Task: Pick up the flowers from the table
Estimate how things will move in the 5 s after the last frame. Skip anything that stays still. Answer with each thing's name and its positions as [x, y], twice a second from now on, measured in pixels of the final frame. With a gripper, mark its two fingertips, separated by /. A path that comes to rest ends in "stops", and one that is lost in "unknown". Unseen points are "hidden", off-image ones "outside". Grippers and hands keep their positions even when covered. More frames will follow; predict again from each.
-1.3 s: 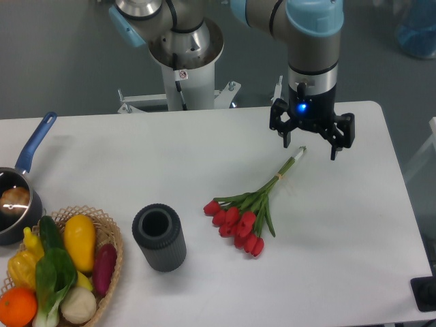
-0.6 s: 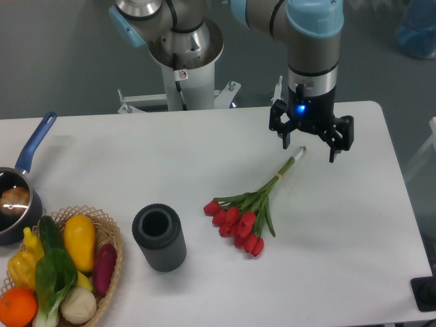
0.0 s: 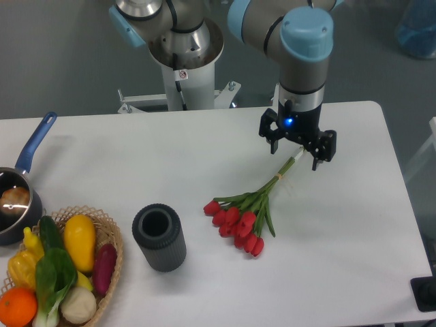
gripper: [316, 166]/[277, 152] [296, 171]/[264, 152] [293, 181]/[263, 160] [289, 188]/[260, 167] [285, 192]/[258, 171] [284, 196]/[256, 175] [280, 197]/[256, 180] [278, 195]/[258, 180] [279, 193]/[260, 179] [278, 194]/[259, 180] [275, 195]/[257, 181]

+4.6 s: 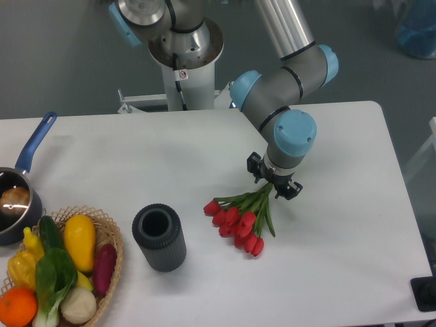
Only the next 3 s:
red tulip bouquet: [251, 208] [251, 208] [251, 208] [253, 211] [258, 218] [264, 225] [275, 218]
gripper: [277, 195]/[258, 180] [274, 194]/[258, 183] [271, 192]/[261, 185] [271, 192]/[264, 187] [277, 201]/[269, 196] [285, 213]/[276, 208] [299, 202]/[288, 197]

